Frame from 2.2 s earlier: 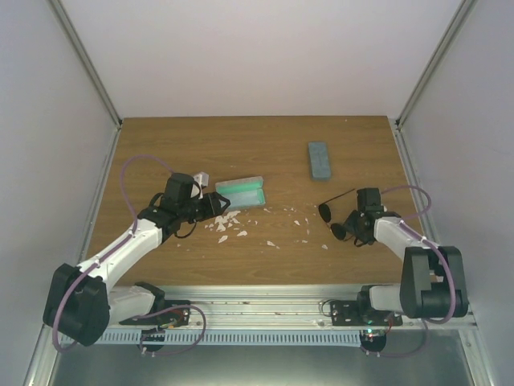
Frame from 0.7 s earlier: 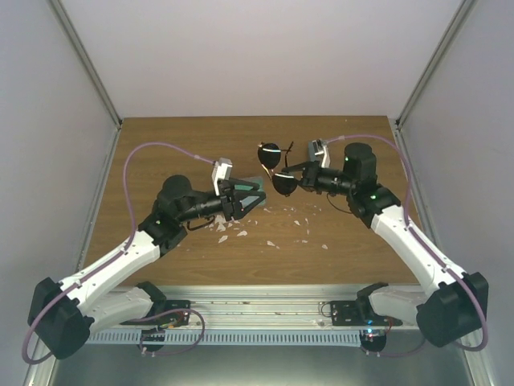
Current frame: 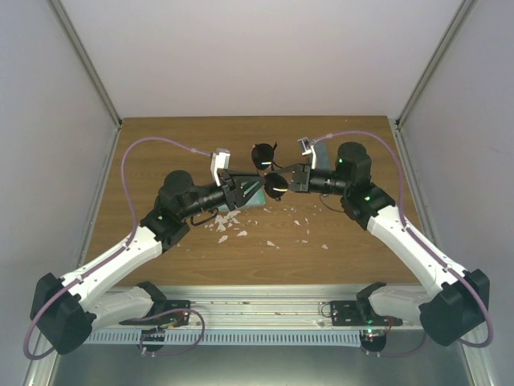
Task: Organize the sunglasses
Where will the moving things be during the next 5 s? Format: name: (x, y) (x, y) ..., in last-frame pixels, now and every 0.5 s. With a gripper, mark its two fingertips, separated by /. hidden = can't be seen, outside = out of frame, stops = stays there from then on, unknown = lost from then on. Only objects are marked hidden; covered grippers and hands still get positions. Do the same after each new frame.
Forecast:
dark sunglasses: (269, 170) (267, 173) (269, 177) (271, 175) (271, 169) (267, 164) (257, 174) hidden hidden hidden hidden
robot's left gripper: (259, 175)/(264, 180) (260, 175)/(261, 177) (261, 182)/(262, 182) (263, 181)/(263, 182) (263, 174)/(264, 175) (260, 161)/(260, 161) (246, 188)/(246, 189) (239, 205)/(239, 205) stops
robot's right gripper: (269, 176)/(269, 176) (266, 178)/(266, 178) (265, 180)/(266, 177) (269, 176)/(270, 170) (274, 162)/(274, 152) (296, 139)/(307, 134) (300, 169)/(315, 171) (305, 176)/(320, 178) (303, 181)/(318, 183) stops

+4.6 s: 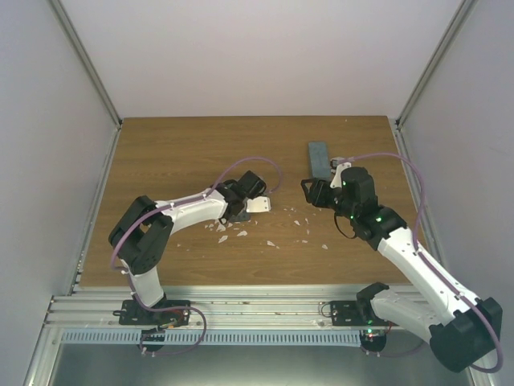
robot's left gripper: (240, 204)/(240, 205) (242, 204)/(243, 208) (240, 198)/(241, 205) (239, 189)/(242, 197) (243, 176)/(247, 186) (196, 131)/(224, 137) (208, 155)/(228, 155) (216, 166)/(233, 165) (218, 170)/(233, 170) (219, 174)/(233, 173) (219, 174)/(233, 174)
robot's right gripper: (303, 182)/(317, 185) (303, 183)/(317, 185) (302, 183)/(317, 186) (301, 185)/(315, 188) (297, 190)/(311, 192) (277, 209)/(285, 209) (265, 189)/(269, 189) (259, 190)/(264, 190) (260, 195)/(262, 195) (259, 194)/(261, 194) (256, 191)/(259, 191)

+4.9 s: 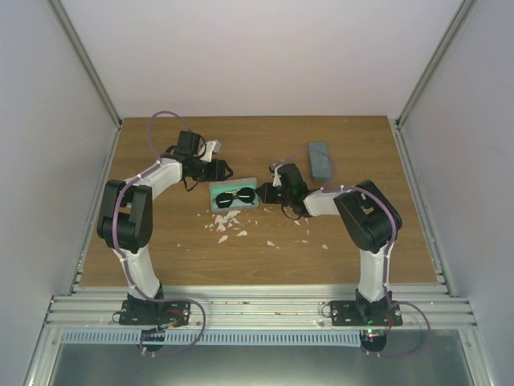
grey glasses case with green lining: (234, 195) (234, 195) (234, 195) (235, 197) (237, 198) (238, 199) (240, 195) (242, 190) (245, 187) (260, 180) (292, 166)
robot's left gripper: (219, 175)/(233, 174) (221, 175)/(232, 175) (229, 179)/(237, 179) (233, 187)/(238, 187) (238, 203)/(244, 203) (213, 186)/(232, 185) (192, 196)/(213, 191) (190, 202)/(211, 197) (193, 203)/(214, 199) (195, 205)/(217, 200) (198, 207)/(221, 201)
robot's right gripper: (257, 191)/(259, 191) (260, 194)/(263, 194) (248, 215)/(251, 215) (241, 216)/(241, 216) (245, 213)/(245, 213) (244, 203)/(268, 193) (235, 209)/(245, 184) (234, 202)/(243, 178) (241, 201)/(250, 187) (259, 185)/(273, 177) (284, 171)/(301, 170)

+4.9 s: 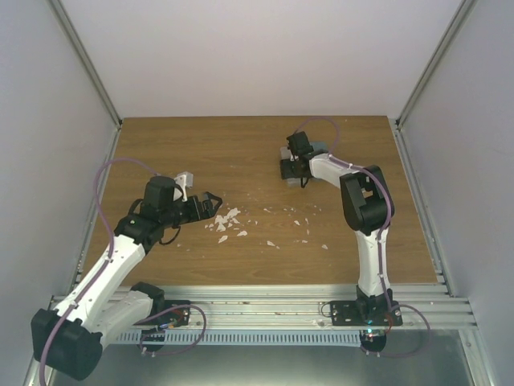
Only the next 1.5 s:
robot's left gripper: (198, 207)/(221, 200) (198, 200)/(221, 194) (175, 182)/(203, 183) (154, 182)/(185, 186)
robot's right gripper: (284, 171)/(301, 170) (282, 168)/(308, 168) (325, 176)/(356, 181) (387, 185)/(415, 204)

